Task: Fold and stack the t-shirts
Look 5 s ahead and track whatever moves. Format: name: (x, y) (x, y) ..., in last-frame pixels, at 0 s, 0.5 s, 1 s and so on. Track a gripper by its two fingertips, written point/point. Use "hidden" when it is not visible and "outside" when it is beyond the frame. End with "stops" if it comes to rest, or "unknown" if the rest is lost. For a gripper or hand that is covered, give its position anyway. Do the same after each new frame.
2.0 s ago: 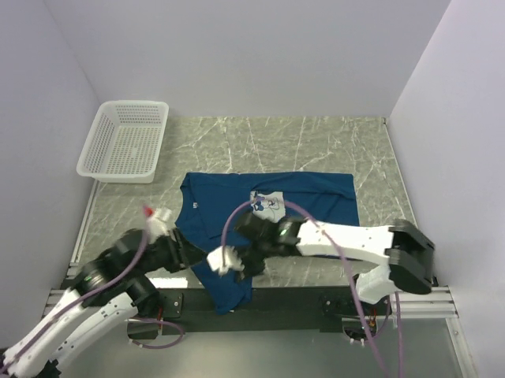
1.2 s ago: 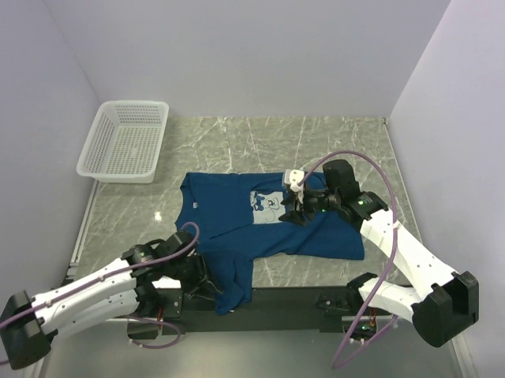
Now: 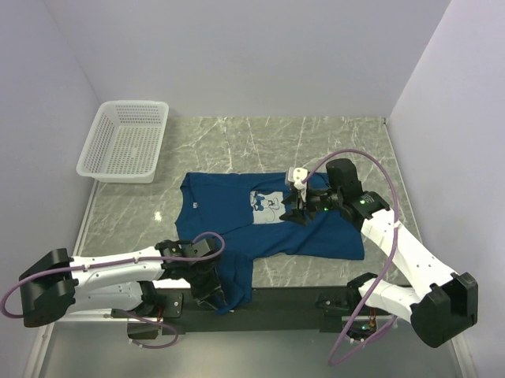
blue t-shirt with white print: (261, 223) (261, 223) (261, 223) (261, 223) (261, 223) (263, 221) (264, 219) (263, 219) (263, 217) (264, 212) (264, 206)
robot's left gripper: (218, 307)/(226, 303) (219, 310)/(224, 307) (219, 309)/(223, 307) (220, 309)/(225, 307) (225, 305)/(225, 305) (232, 276)/(232, 276) (222, 257)/(222, 257) (218, 254)/(218, 254) (215, 256)/(215, 256) (210, 228)/(210, 228) (200, 205)/(200, 205)
robot's right gripper: (279, 217)/(281, 203) (280, 216)/(282, 202) (282, 215)/(284, 201) (283, 213)/(286, 199) (285, 214)/(288, 199) (329, 230)/(332, 216) (357, 253)/(355, 239) (353, 261)/(352, 253) (354, 248)/(354, 248) (351, 231)/(351, 231) (351, 210)/(351, 210)

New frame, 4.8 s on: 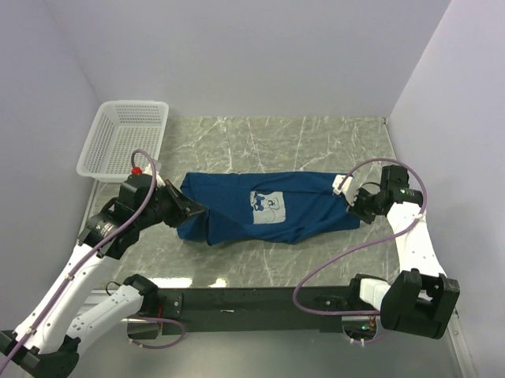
robot's left gripper: (204, 208)/(204, 208) (189, 209)/(189, 209) (184, 213)/(184, 213) (184, 202)/(184, 202) (182, 194)/(182, 194) (185, 189)/(185, 189) (188, 187)/(188, 187) (192, 229)/(192, 229) (182, 215)/(182, 215) (192, 249)/(192, 249) (191, 226)/(191, 226)
robot's right gripper: (351, 213)/(351, 213) (360, 210)/(360, 210) (361, 211)/(361, 211) (353, 211)/(353, 211) (347, 199)/(347, 199) (348, 194)/(348, 194) (347, 205)/(347, 205) (354, 252)/(354, 252) (361, 243)/(361, 243) (358, 245)/(358, 245) (357, 231)/(357, 231)

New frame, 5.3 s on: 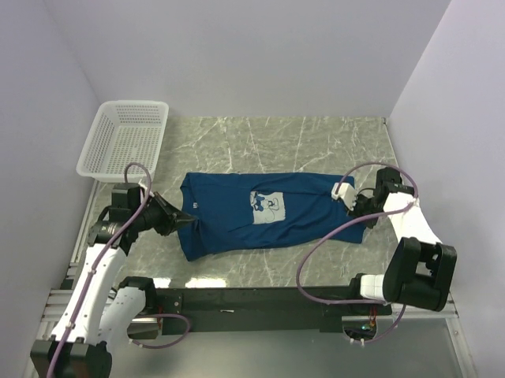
robot's left gripper: (193, 218)/(193, 218) (194, 197)/(194, 197) (196, 191)/(196, 191) (196, 185)/(196, 185) (197, 184)/(197, 184) (198, 175)/(198, 175) (209, 168)/(209, 168) (222, 165)/(222, 165) (224, 162)/(224, 162) (225, 159)/(225, 159) (197, 133)/(209, 126)
robot's right gripper: (356, 222)/(356, 222) (353, 210)/(353, 210) (351, 208)/(351, 208) (349, 206)/(349, 206) (349, 205)/(349, 205) (349, 207)/(349, 207) (349, 208)/(349, 208) (349, 209)/(349, 209) (349, 209)/(349, 209) (349, 209)/(349, 209) (344, 188)/(354, 179)

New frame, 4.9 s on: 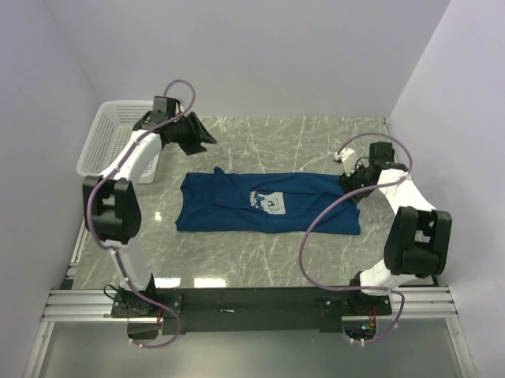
blue t-shirt with white print: (267, 202) (267, 202) (267, 202) (267, 202) (267, 202) (267, 202) (267, 201) (268, 201) (265, 193) (263, 190) (260, 189)
robot's left gripper: (207, 149)/(216, 141) (166, 170)/(182, 161) (158, 208)/(174, 195) (156, 213)/(172, 200) (156, 214)/(172, 200) (161, 215)/(176, 202) (188, 245)/(196, 228) (194, 223)/(195, 222) (195, 163)/(195, 163) (196, 156)/(201, 152) (178, 171)/(185, 165)
robot's right gripper: (348, 199)/(358, 189) (266, 215)/(268, 203) (216, 205)/(222, 194) (217, 206)/(221, 198) (220, 204)/(220, 204) (261, 166)/(274, 154) (291, 201)/(300, 180) (297, 220)/(304, 198) (317, 238)/(319, 214) (317, 258)/(316, 235) (317, 247)/(317, 242)

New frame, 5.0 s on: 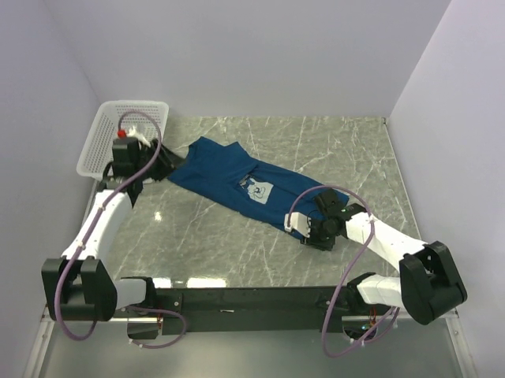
blue t-shirt with white print: (260, 189) (261, 190) (262, 192) (263, 193) (264, 196) (264, 199) stops
robot's left gripper: (177, 166)/(185, 159) (186, 198)/(192, 191) (197, 197)/(204, 189) (199, 188)/(199, 188) stops
robot's right gripper: (316, 248)/(317, 241) (321, 247)/(321, 247) (322, 251)/(322, 251) (325, 254)/(325, 254) (327, 253)/(327, 253) (329, 262)/(327, 252) (302, 261)/(302, 253) (302, 252)/(303, 244) (304, 249)/(304, 249) (313, 261)/(312, 256) (314, 242)/(317, 232)

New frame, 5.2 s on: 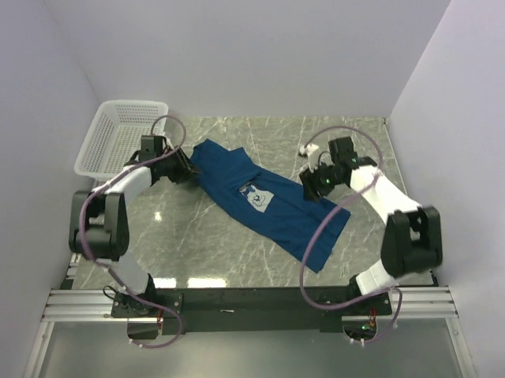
blue t-shirt with white print: (268, 203) (266, 203) (267, 204) (276, 208) (281, 209) (291, 204) (301, 200) (307, 198) (307, 198) (290, 196) (270, 194)
robot's left gripper: (195, 176)/(200, 171) (170, 167)/(184, 160) (178, 203)/(189, 194) (191, 216)/(200, 204) (190, 212)/(198, 201) (190, 214)/(198, 203) (203, 219)/(211, 207) (254, 198)/(264, 190) (269, 186)/(269, 186) (235, 178)/(235, 178) (213, 191)/(223, 187)
robot's right gripper: (304, 199)/(312, 191) (314, 199)/(323, 195) (327, 205)/(327, 205) (337, 202)/(349, 197) (268, 169)/(281, 168) (268, 170)/(268, 170) (307, 153)/(313, 157) (330, 168)/(351, 164) (324, 191)/(338, 183) (322, 199)/(335, 187) (306, 199)/(320, 190)

